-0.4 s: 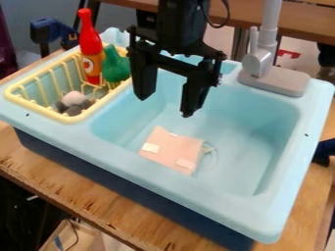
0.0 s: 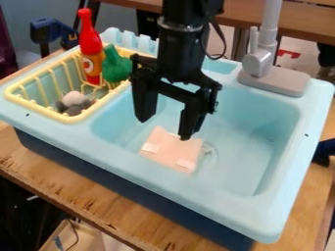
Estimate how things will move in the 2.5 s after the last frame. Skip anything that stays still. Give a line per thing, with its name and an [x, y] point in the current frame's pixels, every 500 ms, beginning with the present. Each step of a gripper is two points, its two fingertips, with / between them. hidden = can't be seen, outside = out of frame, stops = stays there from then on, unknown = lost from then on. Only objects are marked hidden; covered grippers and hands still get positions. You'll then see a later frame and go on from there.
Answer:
folded peach cloth: [171, 152] [177, 150] [183, 147] [189, 143] [195, 136] [193, 137]
black robot gripper: [143, 121]/[184, 139] [153, 128]/[191, 146] [162, 135]/[198, 153] [172, 137]/[204, 156] [183, 125]/[215, 144] [178, 104]/[215, 119]

